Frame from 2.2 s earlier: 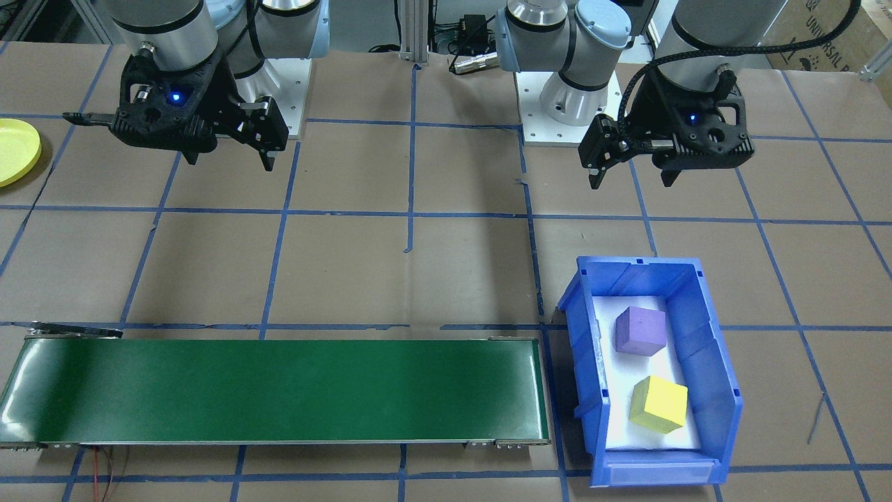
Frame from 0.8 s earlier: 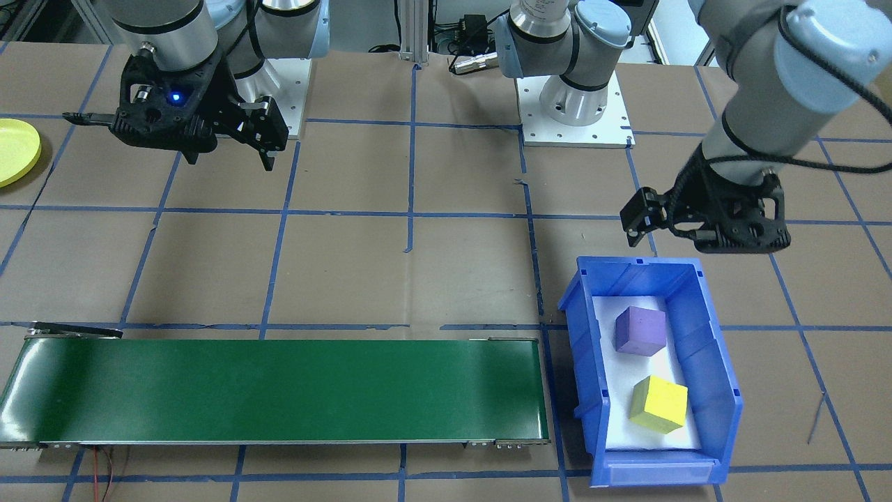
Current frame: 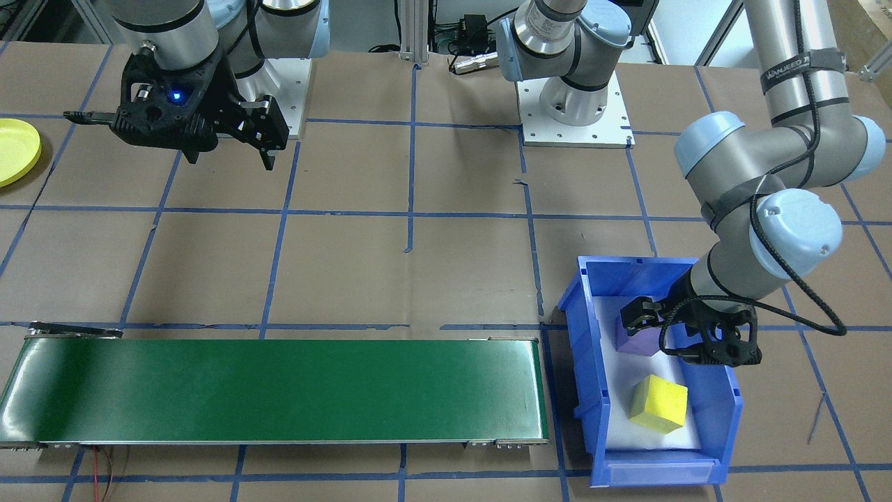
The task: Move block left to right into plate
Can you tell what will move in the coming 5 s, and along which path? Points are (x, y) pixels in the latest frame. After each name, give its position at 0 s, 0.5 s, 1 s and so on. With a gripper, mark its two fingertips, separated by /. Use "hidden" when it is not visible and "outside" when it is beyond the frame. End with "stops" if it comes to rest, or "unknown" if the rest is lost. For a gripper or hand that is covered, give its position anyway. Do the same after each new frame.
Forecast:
purple block: (641, 330) (641, 330) (641, 330) (641, 330) (653, 333) (593, 346) (519, 361) (490, 372) (467, 379) (446, 379) (425, 379)
left gripper: (191, 163)/(269, 170) (191, 163)/(269, 170) (191, 163)/(269, 170) (191, 163)/(269, 170) (191, 163)/(269, 170) (191, 163)/(269, 170) (191, 163)/(269, 170) (191, 163)/(269, 170) (189, 164)/(267, 171) (182, 166)/(260, 174) (173, 170)/(251, 178)
right gripper: (626, 335)/(686, 347) (624, 335)/(679, 345) (622, 336)/(673, 344) (620, 336)/(667, 342) (630, 332)/(679, 338) (569, 343)/(619, 349) (495, 356)/(545, 363) (486, 357)/(543, 362) (500, 358)/(562, 363) (562, 362)/(627, 373) (623, 367)/(691, 382)

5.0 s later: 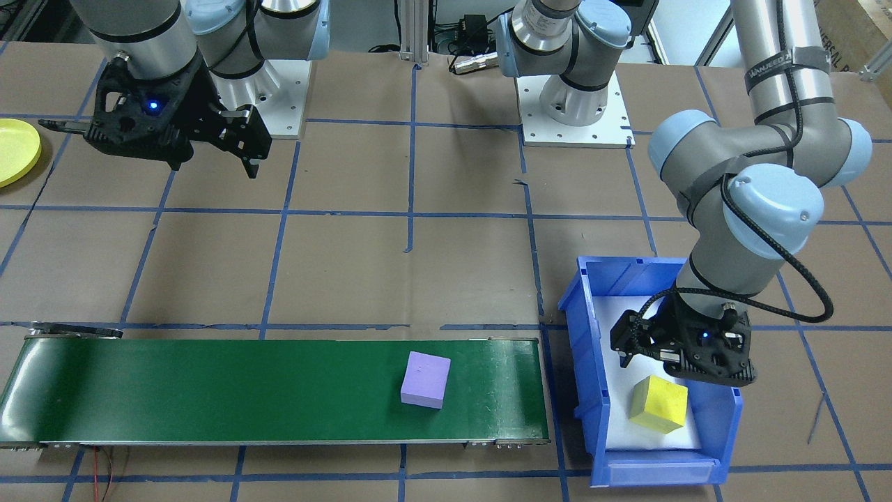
purple block: (425, 379) (401, 379) (377, 379) (352, 379) (331, 379) (312, 380) (293, 380) (270, 381) (241, 381) (218, 381) (195, 381)
yellow block: (658, 403) (658, 403) (658, 403) (658, 403) (658, 403) (658, 403) (658, 403) (659, 402) (662, 400) (600, 389) (535, 377)
left gripper: (174, 169)/(252, 177) (138, 209)/(193, 219) (102, 248)/(134, 260) (66, 288)/(75, 302) (102, 328)/(108, 341) (116, 338)/(124, 352) (125, 343)/(136, 357) (128, 347)/(140, 363) (120, 350)/(131, 368) (149, 356)/(159, 374) (180, 362)/(189, 380)
right gripper: (623, 367)/(691, 382) (625, 375)/(690, 393) (628, 383)/(689, 404) (630, 391)/(689, 415) (630, 392)/(689, 416) (631, 393)/(688, 415) (632, 394)/(686, 415) (635, 393)/(687, 411) (642, 386)/(691, 402) (581, 373)/(628, 389) (518, 360)/(562, 376)

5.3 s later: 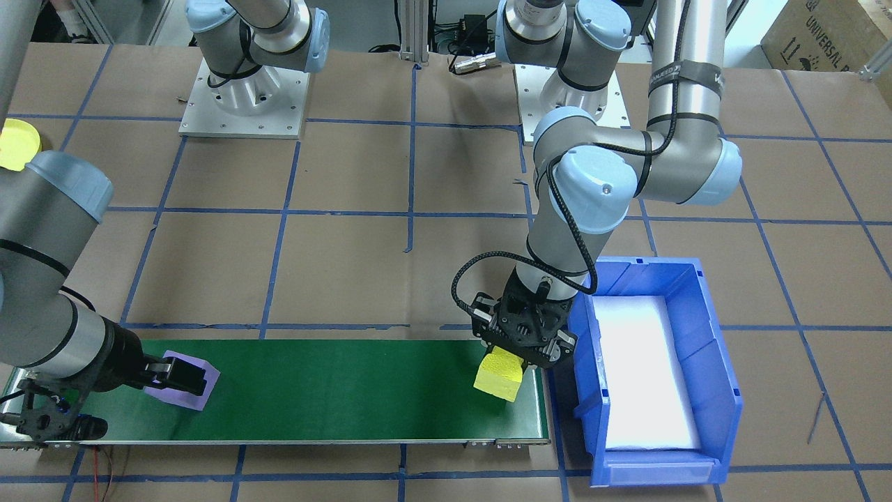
purple block: (183, 381) (169, 381) (155, 381) (111, 377) hidden hidden hidden hidden hidden hidden hidden
yellow block: (500, 371) (488, 375) (476, 378) (456, 379) (434, 380) (411, 381) (390, 381) (370, 381) (348, 381) (326, 381) (303, 381)
left gripper: (197, 365)/(205, 383) (190, 365)/(197, 382) (183, 365)/(189, 380) (140, 359)/(145, 374) outside outside outside outside outside outside outside
right gripper: (484, 353)/(527, 370) (504, 326)/(560, 344) (525, 299)/(593, 319) (560, 222)/(631, 240) (571, 190)/(642, 202) (569, 185)/(640, 191) stops

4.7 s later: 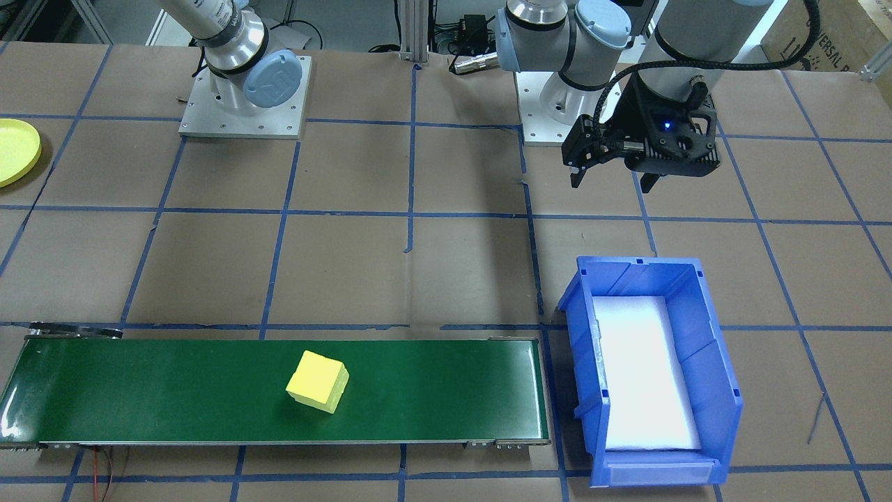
yellow block: (316, 381) (294, 381) (271, 382) (248, 382) (224, 382) (202, 382) (180, 382) (163, 382) (155, 382) (90, 361) hidden
left gripper: outside outside outside (141, 341)/(148, 359) (148, 345)/(155, 363) (166, 354)/(173, 372) (186, 363)/(194, 381) (196, 369)/(204, 387) (186, 368)/(192, 384) (121, 348)/(125, 363) outside

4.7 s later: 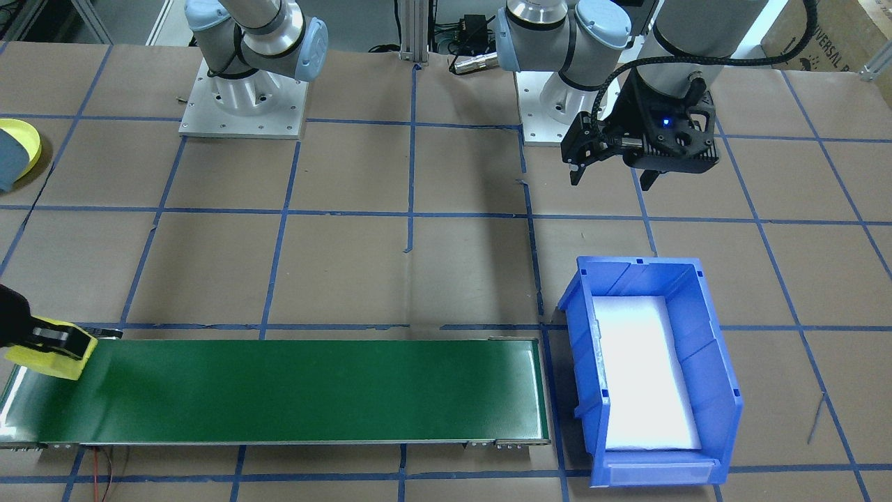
yellow block: (52, 347) hidden hidden hidden hidden (3, 155) stops
left gripper: (82, 335)/(85, 350) outside outside outside outside outside outside (20, 167)/(99, 172) (66, 165)/(145, 170) (147, 162)/(226, 170) (162, 167)/(241, 176)

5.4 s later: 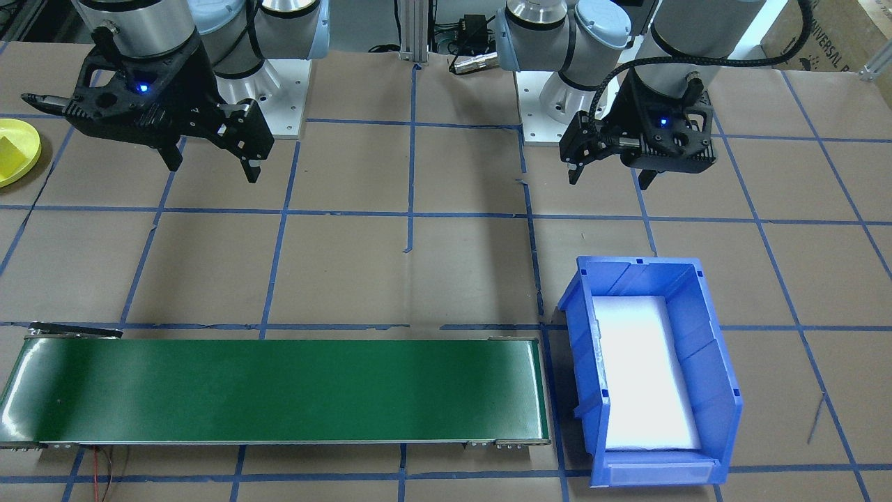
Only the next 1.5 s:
left gripper: (174, 170)/(252, 181) (179, 170)/(258, 178) (184, 169)/(263, 174) (188, 169)/(268, 172)

